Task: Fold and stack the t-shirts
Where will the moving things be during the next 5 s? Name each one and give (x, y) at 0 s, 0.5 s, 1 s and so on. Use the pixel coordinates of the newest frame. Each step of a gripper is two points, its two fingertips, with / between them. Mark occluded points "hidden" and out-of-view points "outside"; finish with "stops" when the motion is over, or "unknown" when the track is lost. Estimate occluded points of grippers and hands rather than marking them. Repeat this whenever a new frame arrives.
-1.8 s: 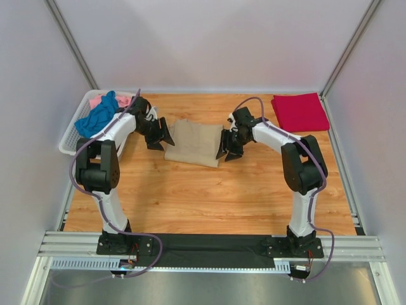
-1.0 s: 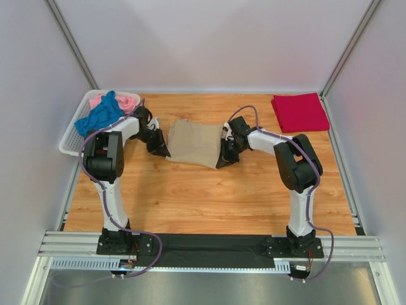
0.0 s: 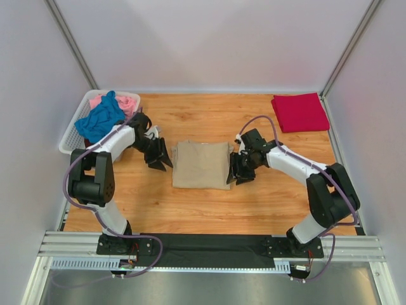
robot's left gripper: (167, 170)/(173, 167) (172, 150)/(178, 148) (176, 144)/(181, 142) (178, 146)/(178, 146) (175, 137)/(180, 134) (179, 140)/(184, 138) (179, 159)/(185, 156) (177, 162)/(182, 159) (174, 165)/(181, 162) (171, 176)/(177, 173) (168, 175)/(175, 172)
robot's right gripper: (228, 182)/(236, 183) (228, 143)/(236, 145) (224, 143)/(231, 145) (228, 143)/(228, 143) (227, 139)/(235, 141) (229, 149)/(238, 153) (223, 149)/(227, 150) (222, 148)/(225, 149) (223, 149)/(231, 152) (219, 155)/(227, 157) (218, 157)/(223, 158)

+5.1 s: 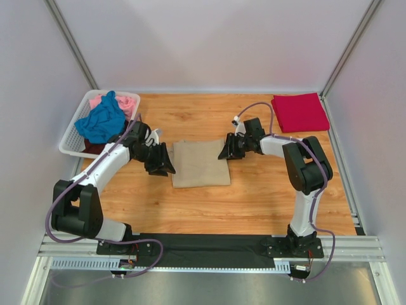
folded beige t-shirt: (200, 163) (204, 162) (211, 158) (233, 140) (244, 134) (256, 128) (269, 120) (290, 105) (305, 116) stops
robot's left gripper: (168, 175)/(175, 172) (165, 179)/(172, 176) (163, 180)/(170, 177) (163, 180)/(170, 177) (166, 182)/(172, 179) (166, 184)/(173, 181) (167, 183)/(174, 180) (168, 182)/(175, 179) (170, 185)/(178, 181) (174, 170)/(182, 167) (174, 173)/(181, 169)
robot's right gripper: (219, 158)/(223, 158) (221, 161)/(221, 161) (232, 148)/(232, 148) (256, 127)/(256, 127) (273, 116)/(273, 116) (275, 122)/(275, 122) (284, 111)/(284, 111) (311, 92)/(311, 92) (321, 100)/(338, 101) (302, 96)/(315, 100) (290, 105)/(296, 108)

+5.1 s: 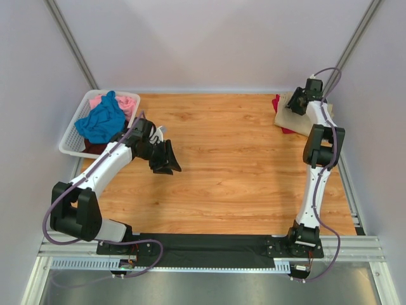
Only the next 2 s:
robot's left gripper: (174, 173)/(181, 170) (175, 172)/(182, 169) (178, 152)/(185, 149) (165, 147)/(180, 143) (157, 150)/(173, 147)
robot's right gripper: (288, 106)/(294, 110) (283, 106)/(290, 110) (283, 93)/(301, 103) (255, 119)/(275, 125) (257, 129)/(277, 136)

